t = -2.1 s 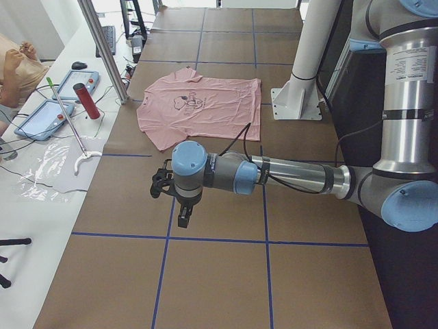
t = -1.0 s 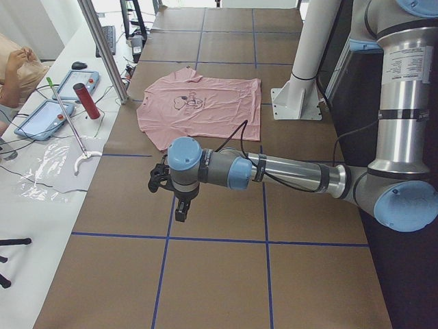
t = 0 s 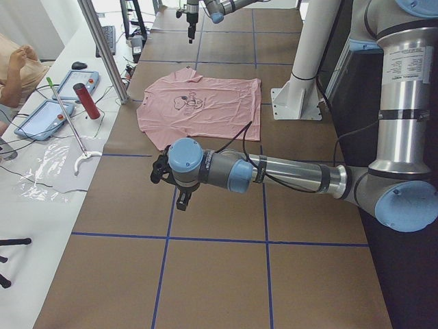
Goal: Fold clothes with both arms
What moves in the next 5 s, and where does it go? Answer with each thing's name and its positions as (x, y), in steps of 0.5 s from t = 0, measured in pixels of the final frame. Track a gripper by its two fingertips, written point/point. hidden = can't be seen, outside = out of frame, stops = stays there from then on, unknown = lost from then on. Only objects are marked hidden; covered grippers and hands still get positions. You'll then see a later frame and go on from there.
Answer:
robot's left gripper: (185, 204)/(194, 181) (186, 201)/(195, 178) (186, 201)/(195, 177) (186, 201)/(195, 178) (186, 200)/(195, 177) (186, 196)/(194, 173) (186, 196)/(194, 173) (186, 195)/(194, 172) (186, 195)/(194, 171) (186, 194)/(194, 171) (183, 188)/(191, 165)
robot's right gripper: (192, 45)/(194, 41) (185, 65)/(189, 60) (184, 70)/(187, 66) (185, 71)/(188, 67) (185, 70)/(189, 66) (186, 70)/(189, 67) (188, 69)/(188, 69) (186, 73)/(187, 73) (181, 80)/(181, 80) (175, 81)/(175, 81) (172, 80)/(175, 76)

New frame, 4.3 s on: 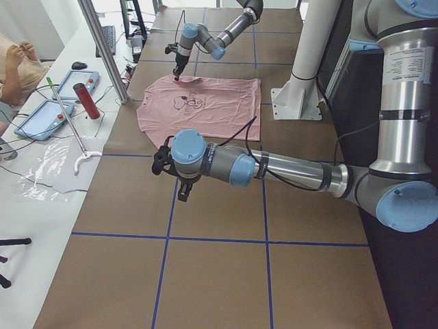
robot's left gripper: (186, 195)/(194, 171) (185, 193)/(193, 170) (176, 171)/(185, 151) (166, 149)/(171, 131) (159, 144)/(162, 128) (156, 152)/(158, 137) (161, 154)/(163, 141) (162, 154)/(164, 145) (162, 149)/(162, 148) (161, 130)/(161, 129) (166, 118)/(166, 117)
robot's right gripper: (177, 82)/(177, 82) (173, 81)/(175, 79) (176, 75)/(180, 69) (186, 59)/(190, 55) (192, 44)/(197, 42) (197, 39)/(201, 38) stops

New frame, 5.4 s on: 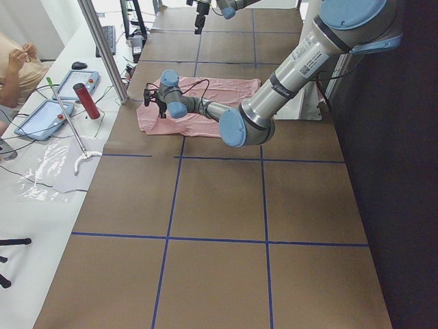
robot's left gripper: (162, 116)/(162, 116) (164, 115)/(164, 109) (180, 105)/(180, 89) (189, 104)/(189, 87) (189, 107)/(188, 91) (189, 108)/(188, 91) (188, 109)/(188, 92) (188, 109)/(188, 93) (188, 108)/(187, 92) (207, 116)/(204, 99) (243, 130)/(237, 116)
robot's right gripper: (197, 37)/(200, 36) (196, 38)/(199, 38) (204, 57)/(210, 57) (232, 75)/(238, 72) (252, 80)/(257, 76) (255, 83)/(261, 80) (255, 83)/(259, 81) (257, 82)/(257, 82) (257, 81)/(257, 81) (258, 77)/(258, 77) (258, 75)/(258, 75)

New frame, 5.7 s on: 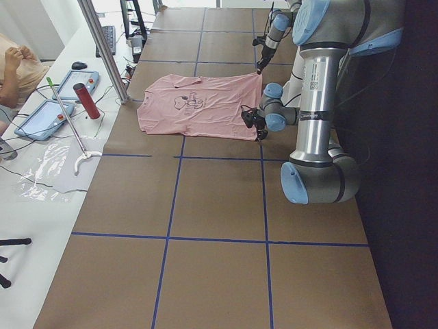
pink printed T-shirt: (201, 106) (201, 106) (201, 106) (202, 106) (202, 105) (207, 104) (201, 105) (195, 106) (188, 106) (186, 107) (184, 107)
robot's left gripper: (256, 140)/(250, 128) (257, 142)/(251, 131) (258, 143)/(252, 133) (256, 138)/(254, 135) (258, 132)/(258, 131) (271, 120)/(271, 120) (261, 113)/(261, 113) (224, 112)/(224, 112) (188, 118)/(188, 118) (168, 124)/(168, 123) (162, 126)/(162, 126)
robot's right gripper: (259, 75)/(259, 75) (259, 75)/(259, 75) (259, 76)/(259, 75) (259, 76)/(259, 76) (259, 75)/(259, 75) (260, 69)/(260, 69) (252, 65)/(252, 65) (224, 68)/(224, 68) (199, 64)/(199, 64) (181, 69)/(181, 69) (177, 72)/(177, 72)

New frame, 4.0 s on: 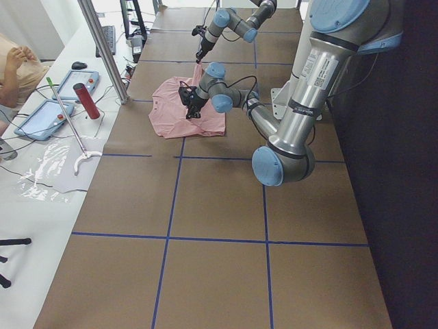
robot's left gripper: (187, 119)/(187, 118) (167, 124)/(167, 124) (162, 126)/(162, 126) (161, 130)/(161, 129) (162, 128)/(161, 123) (168, 128)/(167, 123) (169, 132)/(169, 126) (170, 131)/(169, 126) stops
robot's right gripper: (198, 64)/(198, 64) (180, 69)/(180, 69) (177, 72)/(177, 72) (175, 75)/(176, 75) (176, 74)/(180, 71) (197, 70)/(203, 66) (208, 74)/(216, 71) (207, 78)/(214, 74) (208, 79)/(212, 77) (209, 80)/(213, 78) (212, 78)/(212, 78)

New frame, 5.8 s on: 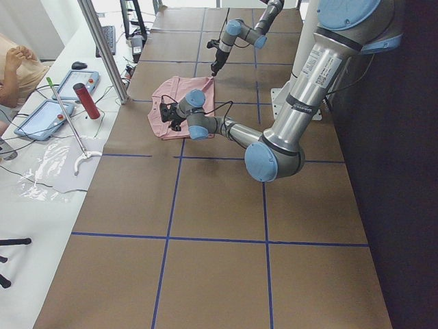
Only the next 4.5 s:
pink printed T-shirt: (183, 108) (183, 108) (184, 107) (189, 103) (196, 100) (211, 97) (227, 94) (233, 93) stops
robot's left gripper: (170, 128)/(169, 122) (170, 127)/(169, 121) (170, 127)/(169, 121) (170, 127)/(169, 121) (170, 127)/(169, 121) (171, 121)/(170, 115) (183, 113)/(182, 106) (203, 112)/(201, 103) (221, 120)/(216, 110) (227, 122)/(222, 113)
robot's right gripper: (214, 77)/(214, 77) (211, 79)/(216, 77) (211, 79)/(214, 78) (212, 78)/(212, 78) (229, 67)/(229, 67) (266, 63)/(266, 62) (263, 65)/(268, 60) (228, 54)/(235, 50) (215, 50)/(222, 45) (213, 51)/(219, 46)

